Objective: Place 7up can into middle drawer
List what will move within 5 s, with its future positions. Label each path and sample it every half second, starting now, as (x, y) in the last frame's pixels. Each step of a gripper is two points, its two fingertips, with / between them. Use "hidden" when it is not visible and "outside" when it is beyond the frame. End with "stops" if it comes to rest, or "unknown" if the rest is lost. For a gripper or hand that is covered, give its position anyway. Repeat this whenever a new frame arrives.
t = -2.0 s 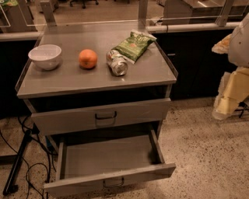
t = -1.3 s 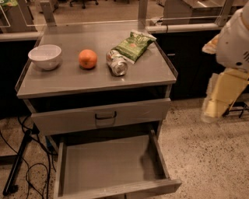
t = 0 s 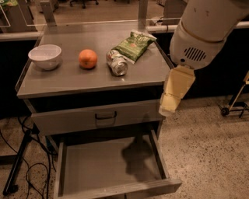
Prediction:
robot gripper with yellow fingers: (165, 113)/(180, 52) (146, 100)/(170, 51) (136, 91)/(164, 51) (128, 84)/(160, 51) (113, 70)/(151, 48) (109, 68)/(149, 48) (103, 60)/(142, 47) (101, 60)/(140, 48) (97, 62)/(136, 51) (98, 66)/(133, 55) (102, 66)/(129, 58)

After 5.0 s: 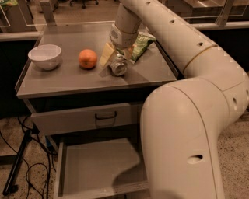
silver 7up can: (117, 63) (116, 63) (114, 63) (118, 62) (127, 59) (128, 63) (133, 74) (134, 81) (134, 91) (133, 101) (133, 105)
robot gripper with yellow fingers: (102, 66)/(129, 58) (108, 67)/(124, 60) (109, 66)/(122, 60) (112, 65)/(126, 59) (122, 63)/(136, 57) (123, 66)/(137, 60) (127, 77)/(142, 70) (128, 85)/(143, 77) (127, 94)/(142, 87) (127, 105)/(141, 97) (127, 108)/(141, 101)

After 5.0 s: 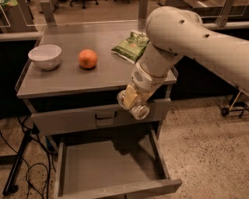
silver 7up can: (133, 105) (134, 127) (134, 134) (131, 145) (130, 153) (129, 156) (126, 157) (124, 161) (122, 166) (123, 167) (123, 168)
robot gripper with yellow fingers: (127, 108)/(141, 101) (127, 129)/(141, 123) (128, 136)/(141, 130) (125, 146)/(138, 141) (123, 154)/(137, 150) (122, 156)/(135, 154) (120, 157)/(133, 156) (119, 160)/(132, 160) (117, 164)/(130, 165) (118, 165)/(131, 167) (118, 166)/(131, 168)

